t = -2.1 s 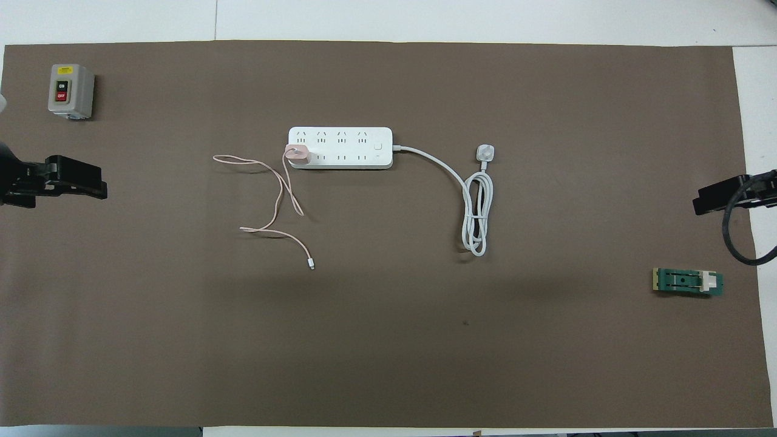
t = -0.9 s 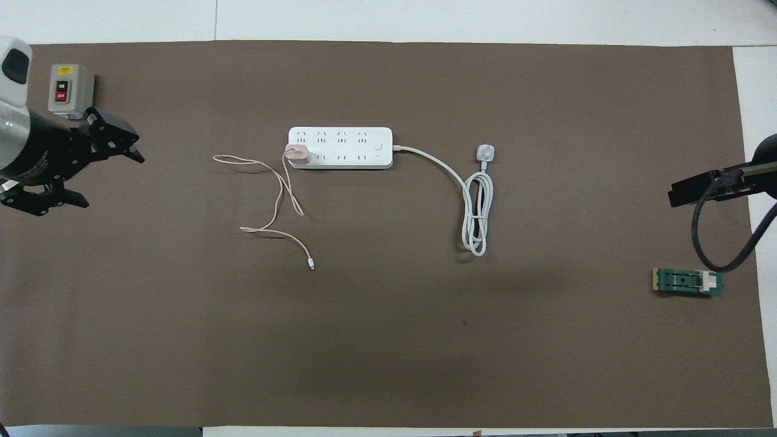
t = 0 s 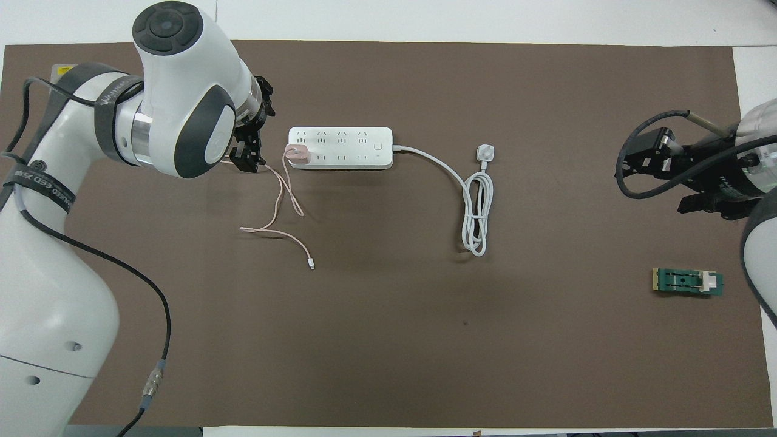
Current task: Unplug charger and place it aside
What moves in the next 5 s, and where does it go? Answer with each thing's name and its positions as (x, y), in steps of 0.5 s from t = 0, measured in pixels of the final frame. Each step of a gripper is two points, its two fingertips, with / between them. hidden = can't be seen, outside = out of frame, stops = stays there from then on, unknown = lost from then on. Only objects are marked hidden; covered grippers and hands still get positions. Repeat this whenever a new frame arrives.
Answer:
robot's left gripper: (267, 114)/(259, 159) (279, 114)/(273, 157) (278, 115)/(272, 157) (292, 119)/(285, 161) (304, 126)/(297, 167) (288, 121)/(282, 163) (294, 124)/(288, 165) stops
robot's right gripper: (695, 199)/(633, 174) (679, 204)/(620, 172) (589, 199)/(537, 176) (599, 195)/(548, 169) (471, 185)/(451, 139) (417, 163)/(413, 120) (379, 159)/(374, 119) (365, 164)/(360, 123) (365, 163)/(361, 122) (365, 166)/(361, 125) (372, 168)/(367, 128)

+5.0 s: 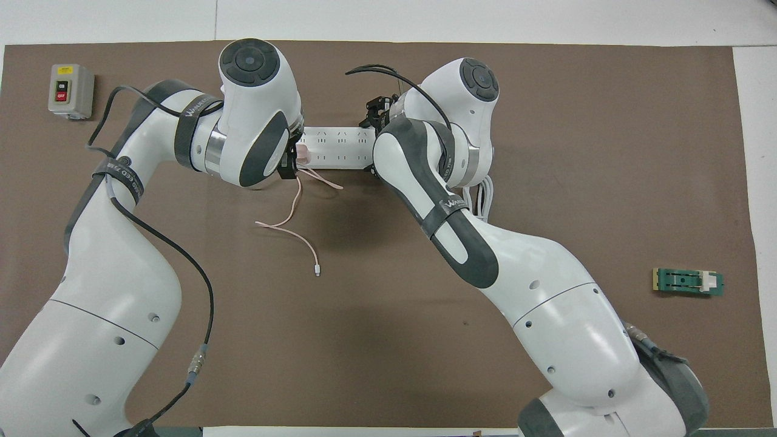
pink charger with cable: (297, 153) (297, 153) (294, 146) (291, 138) (273, 130) (199, 129) (100, 169) (113, 216) (134, 227) (136, 226) (130, 229)
robot's left gripper: (290, 128)/(291, 165) (294, 146)/(294, 160) (294, 146)/(294, 160) (283, 127)/(283, 142) (275, 123)/(273, 138) (189, 122)/(175, 134) (103, 155)/(84, 158) (130, 218)/(116, 219) (141, 220)/(108, 223) (54, 183)/(3, 191) (29, 158)/outside
robot's right gripper: (372, 168)/(367, 128) (372, 166)/(367, 127) (372, 165)/(368, 128) (372, 165)/(368, 128) (390, 152)/(386, 110) (519, 127)/(489, 87) (660, 134)/(609, 104) (718, 141)/(652, 129) (748, 171)/(684, 171) (751, 177)/(688, 176) (776, 171)/(710, 166)

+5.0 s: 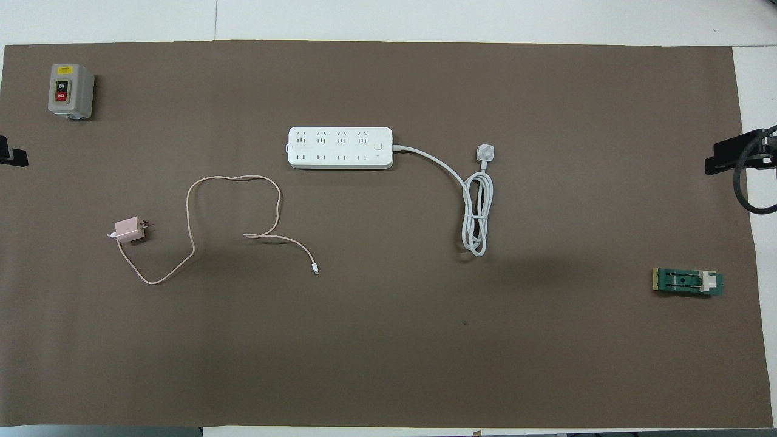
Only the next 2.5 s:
robot's left gripper: (27, 157)/outside (60, 195)/outside (58, 204)/outside (82, 208)/(14, 217) (107, 204)/(40, 209) (90, 207)/(22, 207)
robot's right gripper: (776, 171)/(710, 166) (760, 173)/(696, 169) (771, 177)/(706, 172) outside/(712, 175) outside/(721, 175) outside/(721, 175)

